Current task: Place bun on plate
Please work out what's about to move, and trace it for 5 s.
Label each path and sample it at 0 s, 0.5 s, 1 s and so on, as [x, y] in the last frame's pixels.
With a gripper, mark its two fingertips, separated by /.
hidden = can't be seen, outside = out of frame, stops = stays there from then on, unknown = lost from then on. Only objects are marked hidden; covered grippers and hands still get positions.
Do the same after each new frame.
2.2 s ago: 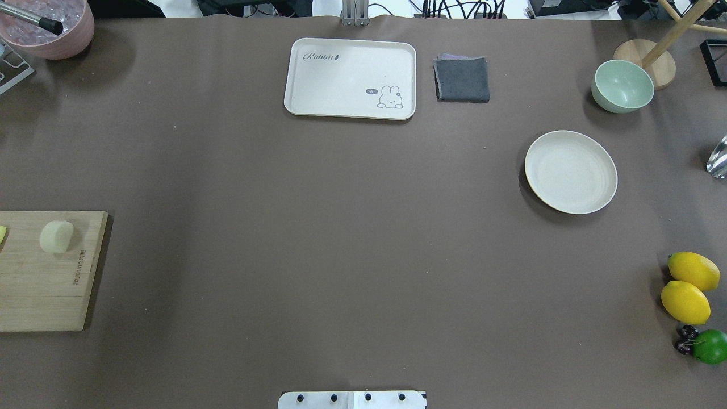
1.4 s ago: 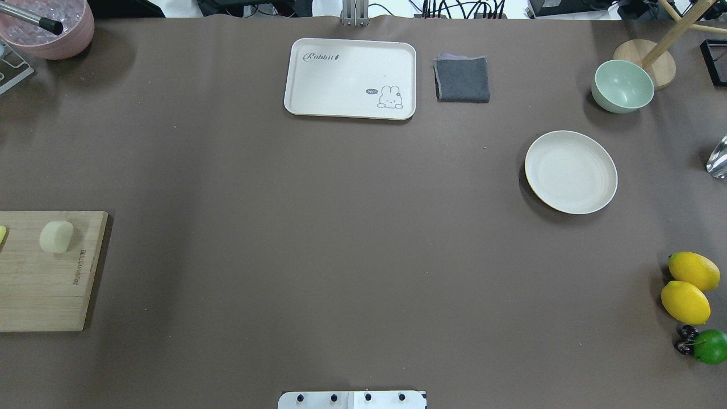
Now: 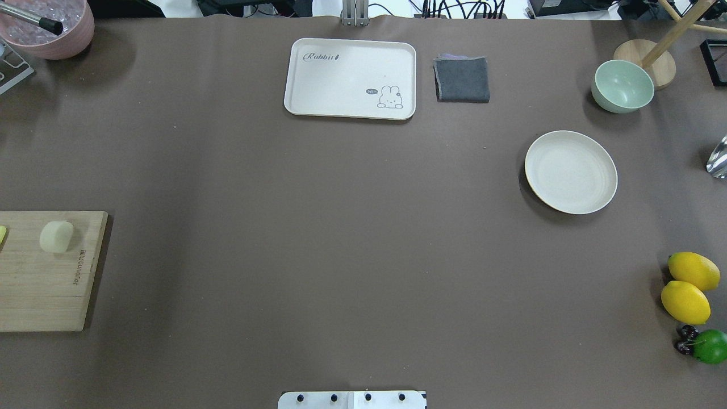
round white plate: [571, 172] [571, 172] [571, 172] [571, 172] [571, 172] [571, 172] [571, 172] [571, 172] [567, 173] [563, 174] [543, 180]
robot's right gripper: outside outside outside outside outside [701, 158]/outside [616, 173]/[656, 176] [588, 179]/[624, 180] [588, 179]/[620, 181] [601, 181]/[607, 182] [588, 168]/[590, 168]

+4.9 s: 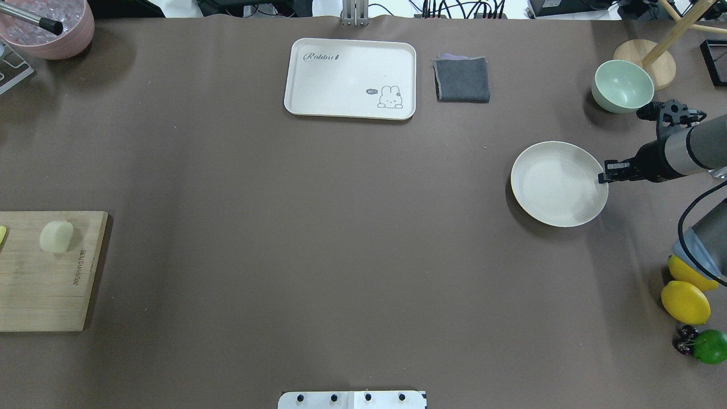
round white plate: [559, 184] [488, 166] [423, 180] [391, 196] [355, 225] [351, 238] stops
robot's left gripper: outside outside outside/[3, 175] [12, 204]/[56, 205] [25, 211]/[68, 213] [31, 218]/[73, 222] [27, 221]/[70, 227] [24, 224]/[66, 230] [29, 229]/[68, 235] [41, 233]/[68, 237] [54, 234]/[62, 235]
robot's right gripper: [596, 173]/[598, 173] [536, 161]/[538, 161] [470, 181]/[472, 181] [424, 210]/[427, 211] [399, 226]/[401, 227] [397, 236]/[399, 236] [394, 241]/[396, 241] [380, 237]/[405, 240] [373, 213]/[416, 221] [381, 197]/[424, 207] [394, 182]/[439, 195]

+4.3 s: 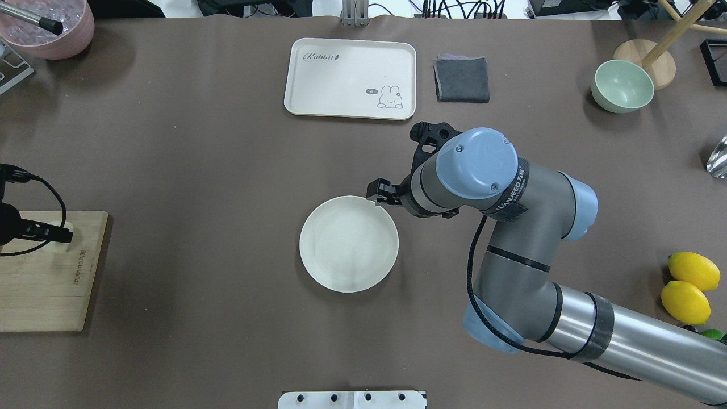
pale steamed bun: [57, 236] [61, 230] [64, 224] [104, 192] [185, 151] [257, 176] hidden hidden hidden [353, 250] [353, 250]
robot's left gripper: [36, 232]/[70, 237] [51, 234]/[63, 236] [56, 228]/[64, 230] [85, 185]/[94, 186] [177, 148]/[188, 147] [274, 184]/[284, 183] [334, 233]/[344, 232] [348, 249]/[358, 248] [340, 249]/[371, 246] [320, 220]/[364, 216] [211, 135]/[257, 138]
robot's right gripper: [378, 200]/[422, 210] [388, 190]/[433, 201] [424, 154]/[472, 168] [497, 140]/[550, 147] [603, 142]/[658, 141] outside outside outside outside outside outside

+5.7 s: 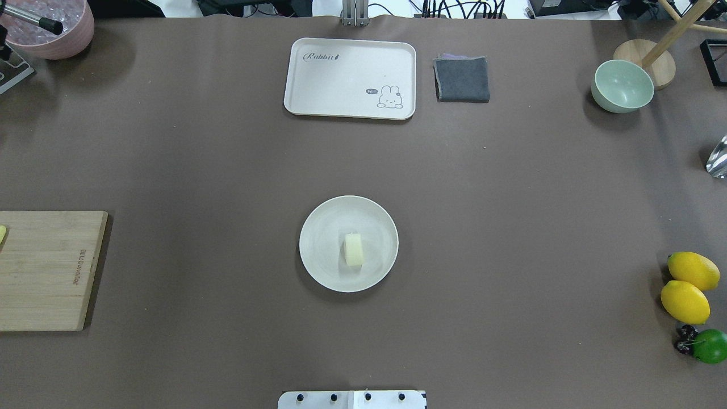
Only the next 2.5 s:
robot's left gripper: outside/[6, 56] outside outside outside stops

